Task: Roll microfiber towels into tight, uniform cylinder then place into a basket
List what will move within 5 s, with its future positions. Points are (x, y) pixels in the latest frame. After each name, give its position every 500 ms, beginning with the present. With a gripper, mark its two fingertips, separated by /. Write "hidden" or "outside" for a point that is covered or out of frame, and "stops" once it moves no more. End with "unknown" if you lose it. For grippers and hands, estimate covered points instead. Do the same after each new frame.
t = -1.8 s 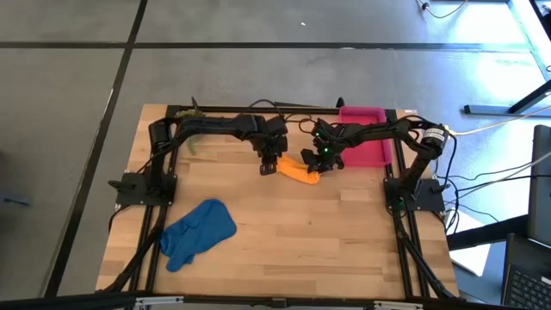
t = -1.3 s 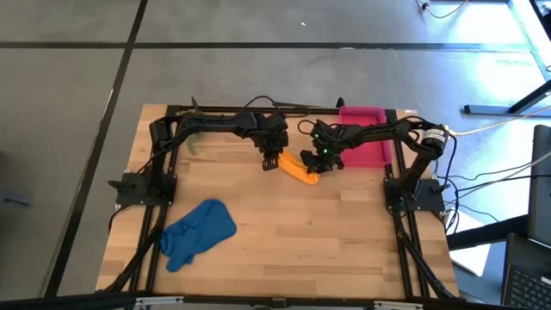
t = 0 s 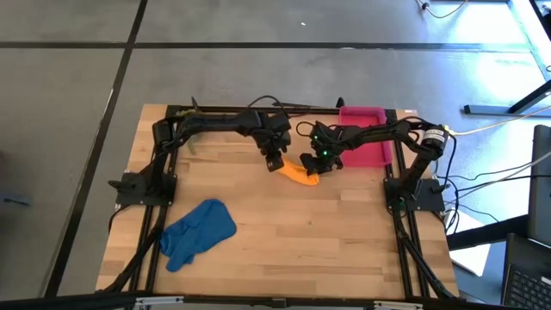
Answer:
robot's left gripper: (280, 162)/(280, 162) (280, 155)/(280, 155) (281, 155)/(281, 155) (278, 156)/(278, 156) (277, 157)/(277, 157) (277, 158)/(277, 158) (272, 169)/(272, 169) (274, 174)/(274, 174) stops
robot's right gripper: (308, 176)/(314, 176) (308, 176)/(314, 176) (308, 176)/(314, 176) (308, 177)/(314, 177) (309, 170)/(315, 169) (310, 159)/(316, 158) (309, 159)/(314, 156) (315, 174)/(317, 168) (318, 187)/(317, 179) (318, 187)/(317, 180) (307, 184)/(306, 176)

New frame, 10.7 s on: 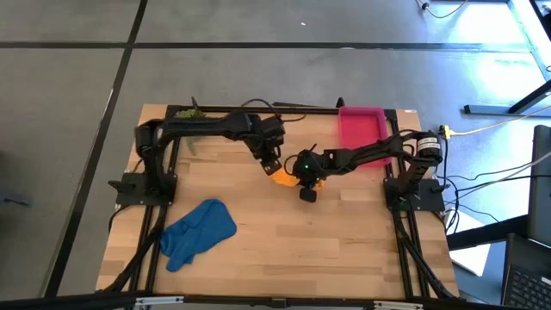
orange microfiber towel: (297, 178) (321, 158) (345, 138) (357, 127) (352, 131) (349, 133) (347, 133) stops
robot's left gripper: (273, 162)/(275, 165) (260, 145)/(263, 148) stops
robot's right gripper: (296, 184)/(297, 183) (305, 160)/(306, 159) (349, 133)/(350, 132) (356, 126)/(357, 126) (348, 131)/(349, 131) (343, 135)/(346, 134) (340, 136)/(347, 134) (340, 132)/(348, 131) (339, 133)/(347, 131) stops

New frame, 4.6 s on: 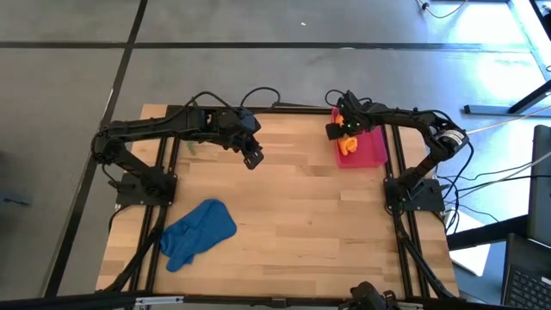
robot's left gripper: (259, 144)/(261, 148) (259, 144)/(261, 148) (259, 144)/(261, 148) (259, 144)/(261, 148) (259, 144)/(261, 148) (259, 144)/(261, 148) (259, 144)/(261, 148) (259, 144)/(261, 148) (228, 165)/(232, 168) (218, 204)/(222, 206) (221, 215)/(225, 217)
robot's right gripper: (335, 134)/(345, 133) (336, 135)/(344, 133) (334, 135)/(346, 133) (333, 139)/(344, 136) (338, 139)/(350, 135) (332, 139)/(344, 136) (336, 127)/(348, 124) (348, 134)/(362, 130) (339, 133)/(350, 126) (319, 154)/(322, 141) (318, 156)/(319, 143)

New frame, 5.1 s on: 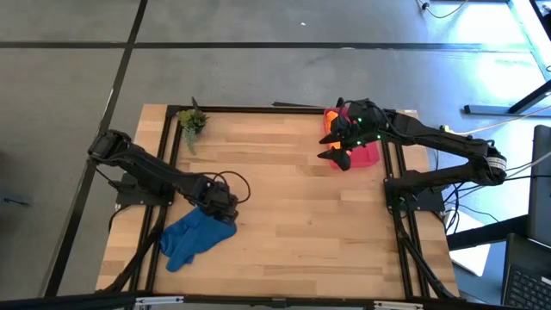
blue microfiber towel: (197, 233) (209, 222) (216, 216) (218, 214) stops
robot's left gripper: (219, 215)/(222, 217) (226, 205)/(229, 207) (240, 195)/(242, 198) (224, 210)/(227, 213) (211, 233)/(213, 236) (203, 245)/(205, 248) (198, 248)/(200, 252) (198, 247)/(200, 250) (202, 250)/(202, 250) (207, 229)/(207, 229) (207, 212)/(207, 212)
robot's right gripper: (318, 156)/(319, 143) (318, 156)/(319, 143) (318, 156)/(319, 143) (317, 165)/(314, 150) (311, 168)/(307, 152) (311, 168)/(307, 152) (311, 168)/(307, 152) (310, 165)/(307, 149) (309, 165)/(306, 148) (292, 179)/(288, 163) (275, 192)/(269, 177)

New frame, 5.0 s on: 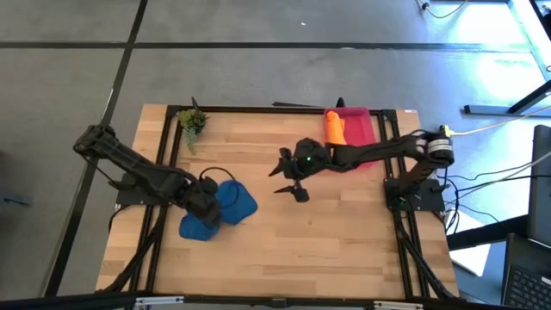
blue microfiber towel: (218, 211) (219, 208) (232, 198) (238, 194) (240, 193) (240, 185) (220, 192) (238, 185) (237, 186) stops
robot's left gripper: (207, 212)/(207, 212) (218, 200)/(218, 200) (229, 186)/(229, 186) (229, 176)/(229, 176) (228, 178)/(228, 178) (230, 164)/(230, 164) (218, 171)/(218, 171) (222, 167)/(222, 167) (224, 170)/(224, 170) stops
robot's right gripper: (275, 192)/(269, 177) (251, 199)/(245, 182) (242, 198)/(237, 182) (239, 192)/(237, 176) (245, 191)/(243, 175) (245, 192)/(243, 177) (244, 196)/(241, 182) (243, 197)/(240, 182) (244, 196)/(241, 181) (245, 194)/(242, 180) (248, 191)/(248, 188)

